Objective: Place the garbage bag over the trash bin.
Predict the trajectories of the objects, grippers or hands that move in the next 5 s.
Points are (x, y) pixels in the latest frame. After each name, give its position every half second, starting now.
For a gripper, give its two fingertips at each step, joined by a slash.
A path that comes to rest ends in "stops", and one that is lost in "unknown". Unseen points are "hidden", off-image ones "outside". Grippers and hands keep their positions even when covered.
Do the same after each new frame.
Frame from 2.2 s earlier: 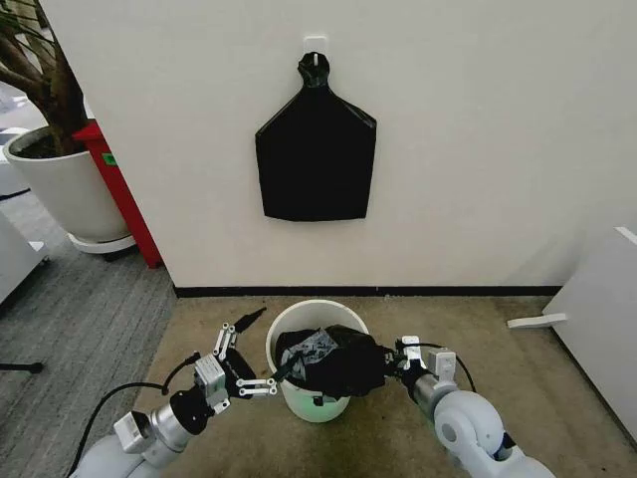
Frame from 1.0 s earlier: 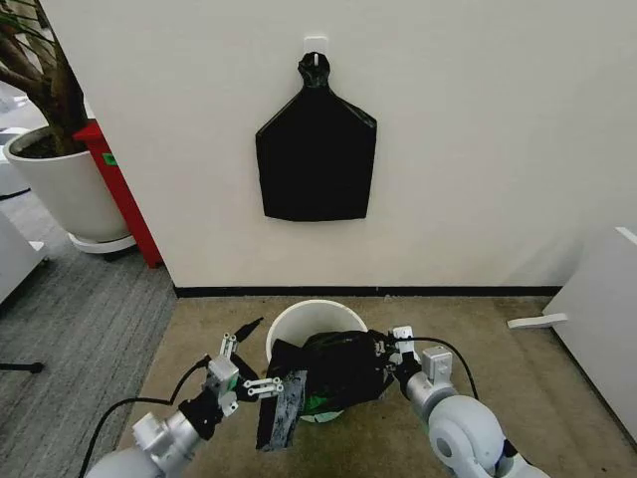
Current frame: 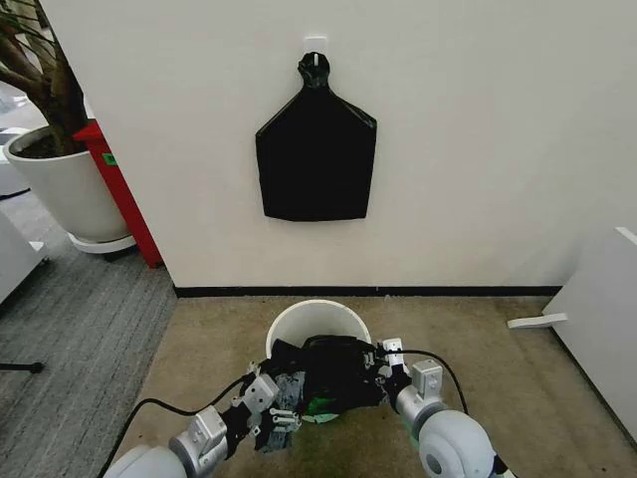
black garbage bag: (320, 380) (319, 379) (311, 365) (310, 359) (310, 356) (310, 353) (311, 354) (312, 356) stops
robot's left gripper: (279, 361)/(310, 396) (260, 345)/(292, 377) (232, 298)/(264, 322) (221, 289)/(254, 311) (218, 284)/(251, 305) (209, 283)/(242, 303) (210, 298)/(241, 318) (213, 307)/(245, 324) (198, 304)/(224, 317) (236, 363)/(259, 368) (230, 352)/(252, 355)
robot's right gripper: (360, 342)/(360, 342) (362, 342)/(362, 342) (372, 337)/(372, 337) (356, 334)/(344, 340) (381, 338)/(351, 352) (403, 325)/(368, 335) (397, 332)/(361, 340) (395, 350)/(364, 338) (397, 352)/(373, 340) (399, 374)/(386, 360) (388, 369)/(376, 359)

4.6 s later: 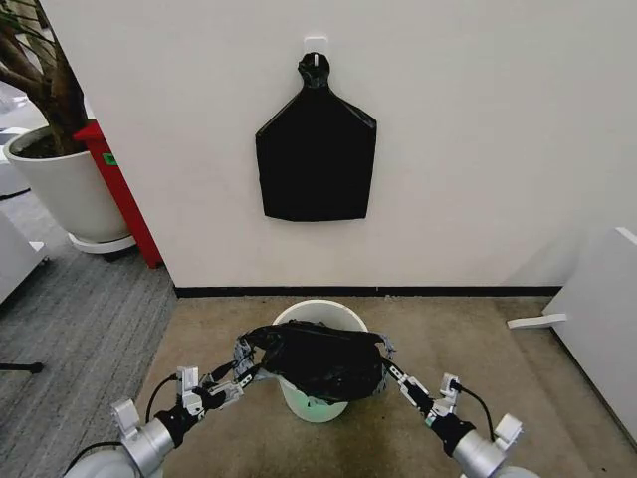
robot's left gripper: (234, 363)/(257, 366) (229, 353)/(252, 356) (224, 359)/(246, 362) (225, 368)/(247, 369) (239, 371)/(258, 365) (245, 376)/(262, 373) (249, 372)/(267, 367) (255, 363)/(265, 361) (260, 352)/(261, 352) (249, 350)/(249, 350) (242, 378)/(242, 378)
robot's right gripper: (395, 372)/(383, 359) (388, 371)/(376, 360) (384, 375)/(371, 366) (376, 373)/(368, 367) (372, 371)/(368, 369) (366, 370)/(363, 368) (365, 372)/(364, 371) (364, 371)/(363, 370) (366, 366)/(365, 365) (375, 373)/(373, 372) (377, 389)/(376, 388)

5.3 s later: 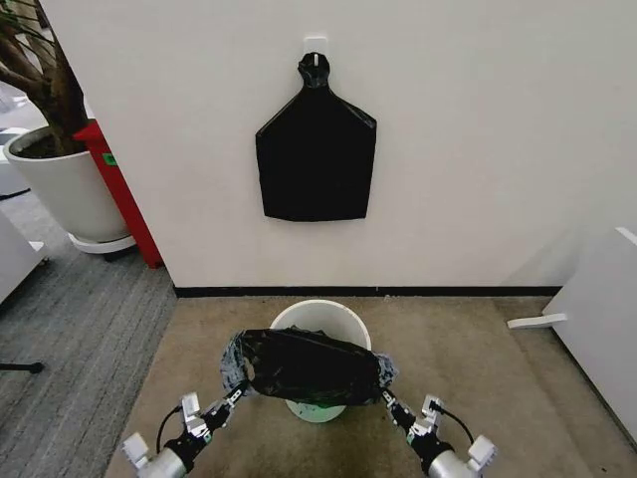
robot's left gripper: (247, 382)/(247, 382) (252, 375)/(252, 375) (251, 384)/(253, 383) (235, 385)/(249, 390) (227, 390)/(241, 411) (226, 379)/(239, 392) (228, 374)/(242, 390) (238, 377)/(251, 396) (239, 376)/(252, 395) (237, 372)/(251, 390) (238, 371)/(251, 389)
robot's right gripper: (379, 382)/(379, 381) (378, 368)/(377, 368) (378, 371)/(373, 369) (396, 384)/(374, 387) (415, 394)/(386, 406) (413, 380)/(380, 392) (349, 295)/(317, 313) (285, 314)/(249, 332) (263, 329)/(223, 347) (263, 344)/(226, 368) (246, 356)/(229, 367)

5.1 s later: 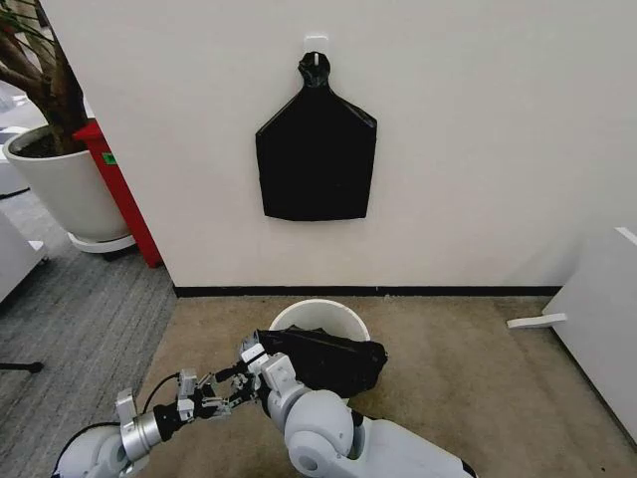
black garbage bag: (311, 364) (309, 364) (308, 364) (306, 363) (306, 363) (306, 363) (306, 364) (306, 364) (306, 365) (303, 355) (298, 337)
white trash bin: (317, 361) (317, 361) (317, 361) (317, 361) (317, 361) (317, 361) (318, 361) (318, 361) (318, 361) (317, 346) (314, 322)
robot's left gripper: (238, 371)/(252, 389) (241, 371)/(254, 391) (235, 371)/(248, 391) (197, 355)/(209, 372) (153, 309)/(180, 311) (136, 313)/(182, 314) (131, 329)/(185, 331) (138, 317)/(191, 320) (144, 317)/(196, 320) (146, 315)/(198, 319) (144, 310)/(195, 313)
robot's right gripper: (246, 358)/(232, 367) (240, 362)/(240, 362) (245, 353)/(242, 355) (240, 343)/(215, 354) (326, 233)/(291, 244) (362, 255)/(340, 279) (347, 290)/(333, 318) (342, 306)/(330, 334) (338, 314)/(331, 328) (330, 316)/(329, 317) (337, 287)/(337, 287)

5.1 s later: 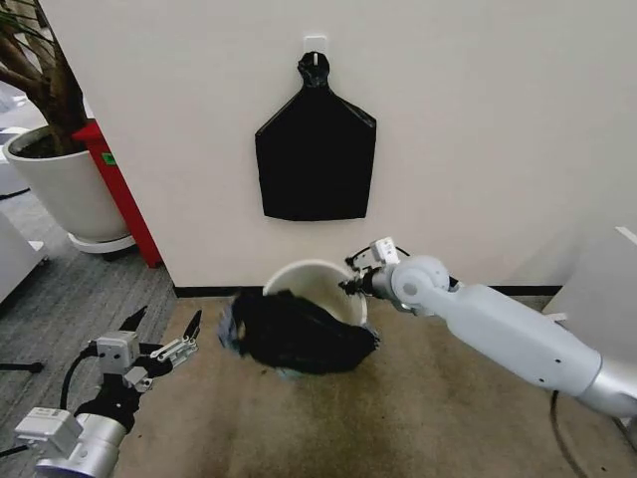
black garbage bag: (298, 334) (303, 310) (315, 327) (317, 342) (315, 349) stops
white trash bin: (314, 317) (323, 323) (333, 344) (338, 353) (335, 360) stops
robot's left gripper: (143, 310)/(195, 313) (143, 306)/(193, 309) (143, 317)/(192, 316) (151, 319)/(199, 318) (157, 314)/(205, 316) (172, 309)/(218, 312) (193, 309)/(233, 315) (233, 314)/(271, 319) (263, 332)/(299, 335) (268, 337)/(303, 339) (274, 344)/(309, 345)
robot's right gripper: (340, 282)/(340, 282) (366, 305)/(366, 305) (379, 340)/(379, 340) (381, 350)/(381, 350) (381, 356)/(375, 353) (402, 326)/(377, 315) (426, 295)/(388, 297) (443, 306)/(404, 303) (453, 318)/(413, 311) (451, 322)/(412, 315) (449, 329)/(410, 320)

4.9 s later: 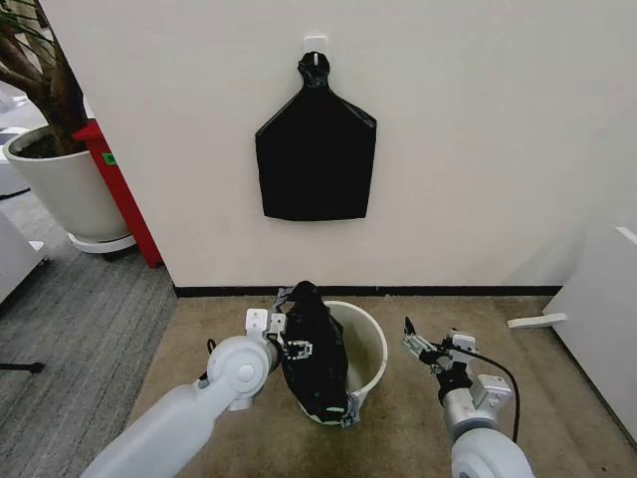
black garbage bag: (314, 354) (314, 354) (314, 355) (311, 358) (293, 325) (284, 309) (283, 306) (283, 305) (293, 308) (312, 314) (320, 329)
white trash bin: (333, 362) (334, 362) (334, 362) (334, 360) (318, 329) (310, 322) (307, 323) (304, 323) (307, 323) (313, 325) (322, 338)
robot's left gripper: (274, 343)/(309, 344) (280, 350)/(309, 351) (292, 354)/(302, 354) (290, 353)/(290, 353) (269, 310)/(269, 310) (265, 293)/(265, 293) (264, 289)/(264, 289) (261, 289)/(262, 289) (260, 291)/(260, 291) (265, 294)/(266, 294) (272, 301)/(273, 301)
robot's right gripper: (449, 327)/(410, 319) (449, 331)/(410, 322) (451, 330)/(412, 321) (455, 323)/(416, 314) (422, 298)/(384, 292) (354, 263)/(321, 263) (339, 261)/(306, 256) (329, 256)/(311, 254) (333, 258)/(333, 258) (376, 265)/(376, 265) (380, 299)/(380, 299)

